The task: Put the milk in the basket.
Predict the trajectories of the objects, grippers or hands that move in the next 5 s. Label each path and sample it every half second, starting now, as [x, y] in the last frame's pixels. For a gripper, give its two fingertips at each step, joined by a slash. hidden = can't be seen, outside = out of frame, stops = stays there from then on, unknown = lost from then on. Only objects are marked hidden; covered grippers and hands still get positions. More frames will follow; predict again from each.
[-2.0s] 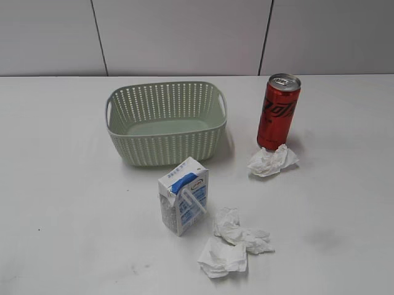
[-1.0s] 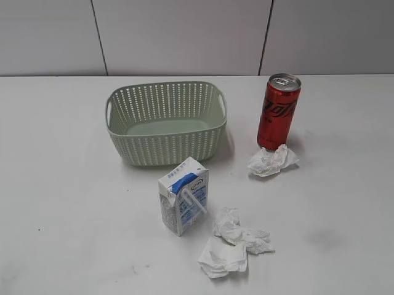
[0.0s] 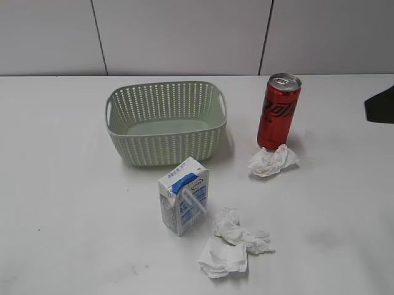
blue and white milk carton: [183, 196] [183, 196] [183, 196] [183, 196] [183, 196] [183, 196] [183, 196] [183, 196] [179, 198] [161, 179] [138, 151]
robot's right gripper: [379, 115]/outside [273, 128]/[312, 113] [216, 141]/[256, 124] [182, 163]/[226, 153] [158, 147]/[201, 159] [155, 160]/[196, 174] [165, 169]/[203, 186] [162, 184]/[198, 200] [170, 189]/[190, 197] [168, 183]/[189, 184] [136, 155]/[160, 154]

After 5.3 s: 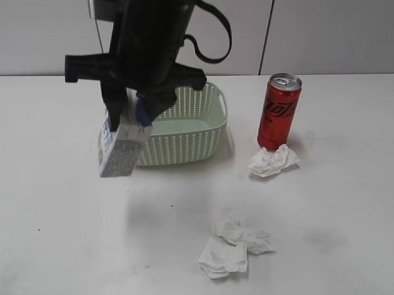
blue and white milk carton: [125, 135] [177, 76] [193, 83] [189, 113] [186, 120] stops
robot's right gripper: [115, 127]/[140, 126] [173, 47]/[194, 42] [188, 83]/[206, 79] [183, 117]/[199, 113] [176, 116]/[203, 110] [160, 56]/[192, 49] outside [225, 38]/[262, 29] [325, 68]/[365, 60] outside outside

